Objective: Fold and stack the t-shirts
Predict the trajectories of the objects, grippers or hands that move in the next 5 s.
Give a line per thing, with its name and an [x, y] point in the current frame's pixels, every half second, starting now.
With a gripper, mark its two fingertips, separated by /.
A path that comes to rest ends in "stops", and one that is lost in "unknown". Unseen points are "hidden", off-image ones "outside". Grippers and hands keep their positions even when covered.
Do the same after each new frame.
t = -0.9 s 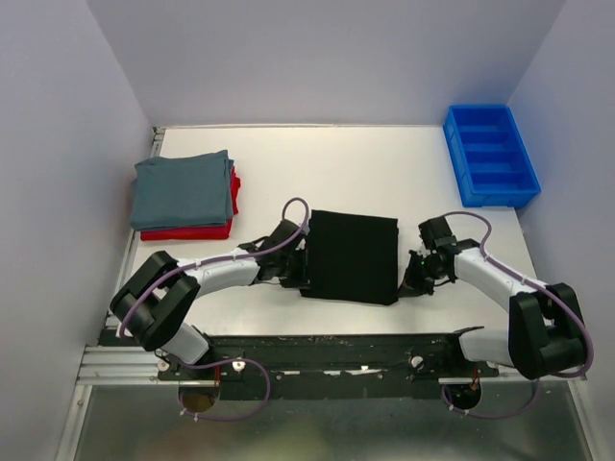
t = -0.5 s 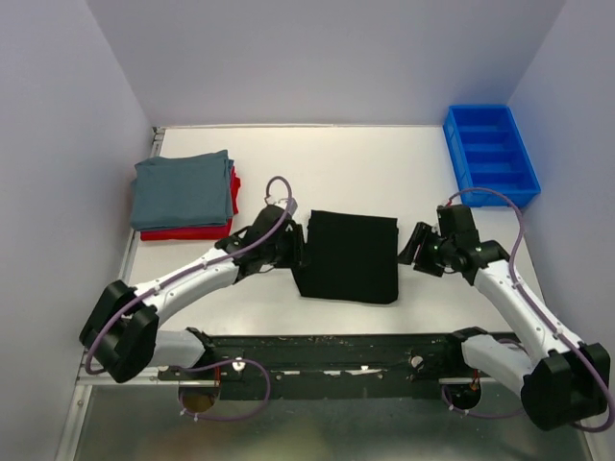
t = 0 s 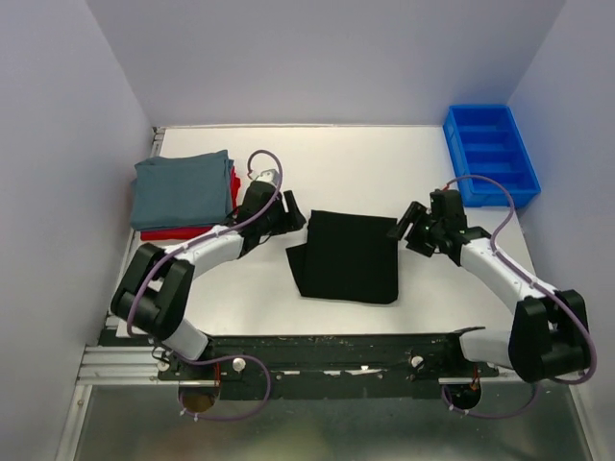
black folded t-shirt: [350, 257] [350, 257] [350, 257] [350, 257] [349, 257] [340, 243] [290, 204] [216, 183] [190, 183] [177, 185] [164, 186]
robot's left gripper: [285, 223]/[305, 220] [304, 222]/[319, 219] [310, 220]/[321, 217] [314, 220]/[320, 217] [319, 219]/[319, 219] [310, 213]/[310, 213] [251, 178]/[251, 178] [148, 151]/[148, 151] [114, 161]/[114, 161] [102, 161]/[102, 161] [103, 152]/[103, 152]
robot's right gripper: [390, 234]/[408, 244] [392, 222]/[406, 232] [388, 224]/[398, 232] [388, 228]/[399, 237] [389, 234]/[389, 234] [385, 216]/[385, 216] [339, 172]/[339, 172] [251, 150]/[251, 150] [218, 159]/[218, 159] [205, 163]/[205, 163] [202, 160]/[202, 160]

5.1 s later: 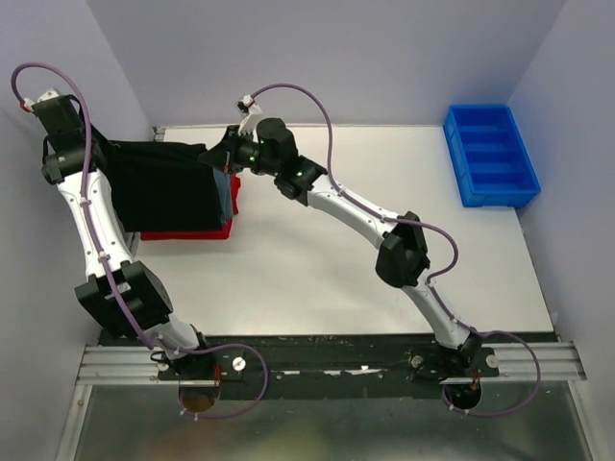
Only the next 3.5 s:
black folded t-shirt: [163, 186] [166, 184] [172, 185] [177, 189] stops
robot's left gripper: [104, 150]/[104, 150] [111, 147]/[111, 147] [121, 146]/[129, 138] [145, 144]/[166, 127] [206, 167]/[229, 153] [269, 223]/[294, 221] [273, 241]/[298, 246] unknown
robot's right gripper: [202, 158]/[202, 158] [208, 153]/[208, 153] [204, 149]/[223, 146] [245, 153]/[266, 153] [306, 181]/[327, 178] [363, 234]/[388, 230] [387, 253]/[413, 254] unknown

